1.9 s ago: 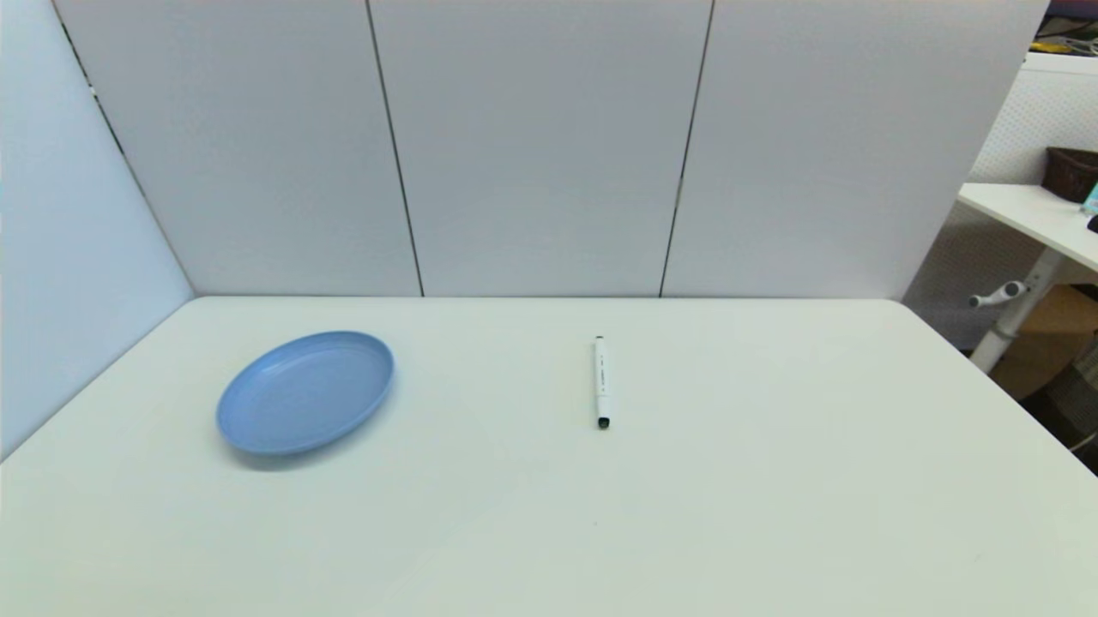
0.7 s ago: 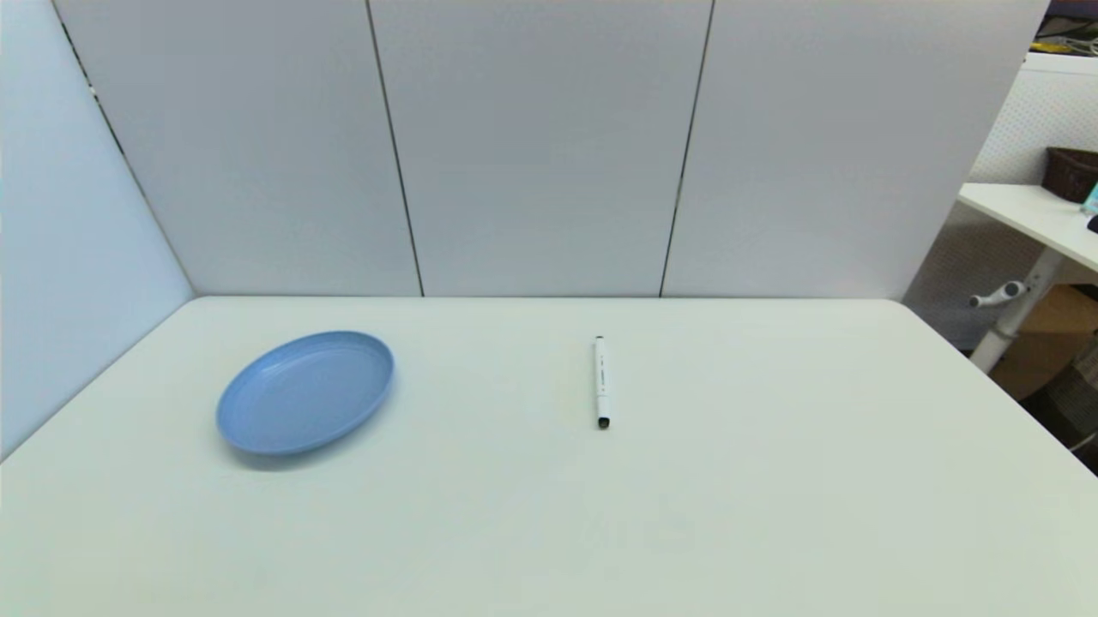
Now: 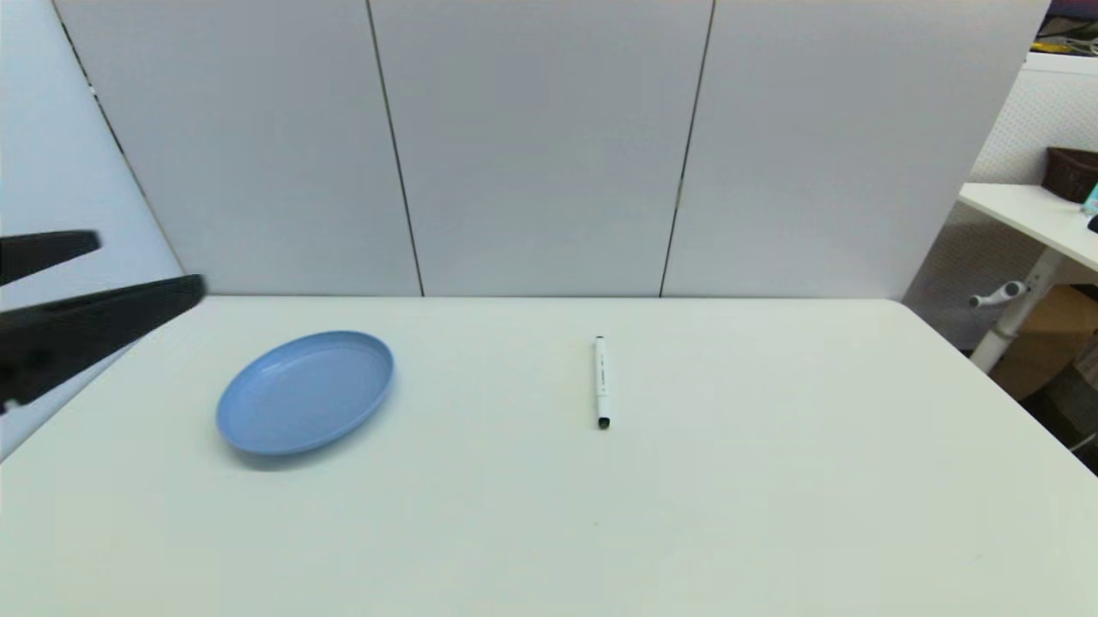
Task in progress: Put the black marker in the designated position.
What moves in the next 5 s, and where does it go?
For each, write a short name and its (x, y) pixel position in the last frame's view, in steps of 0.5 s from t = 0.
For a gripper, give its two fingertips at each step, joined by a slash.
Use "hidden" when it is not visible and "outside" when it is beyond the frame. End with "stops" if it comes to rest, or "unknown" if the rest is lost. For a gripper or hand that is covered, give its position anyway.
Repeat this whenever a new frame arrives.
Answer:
robot's left gripper: (98, 246)/(202, 295) (466, 205)/(559, 238) (549, 297)/(634, 304) (527, 370)/(606, 373) (554, 370)/(632, 376) (571, 366)/(645, 377) (559, 367)/(632, 379) (564, 369)/(636, 380) (581, 373)/(618, 379) (596, 375)/(604, 377) (565, 317)/(575, 319)

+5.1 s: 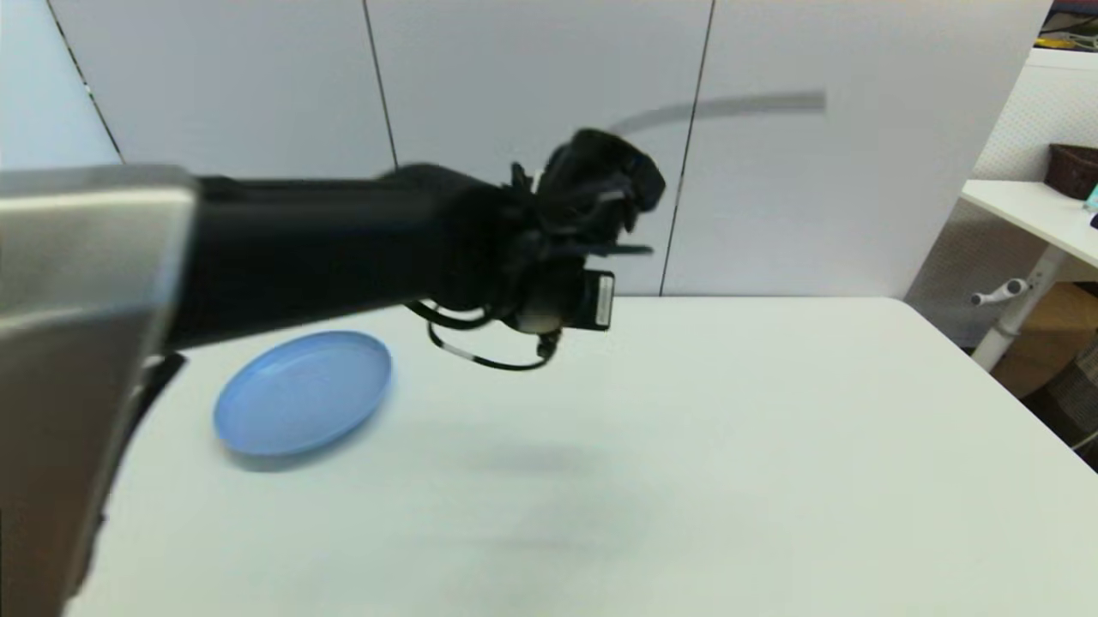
white marker with black ends: hidden (166, 183) (204, 299) (223, 424) (252, 486) (267, 503) (270, 494) stops
robot's left gripper: (545, 300)/(555, 302) (180, 176)/(195, 182) (179, 282)/(181, 293) (216, 437)/(211, 450) (258, 488)/(255, 501) (268, 507)/(266, 520) (276, 483)/(265, 538) (251, 358)/(257, 443) (3, 341)/(124, 382) outside/(79, 576) outside

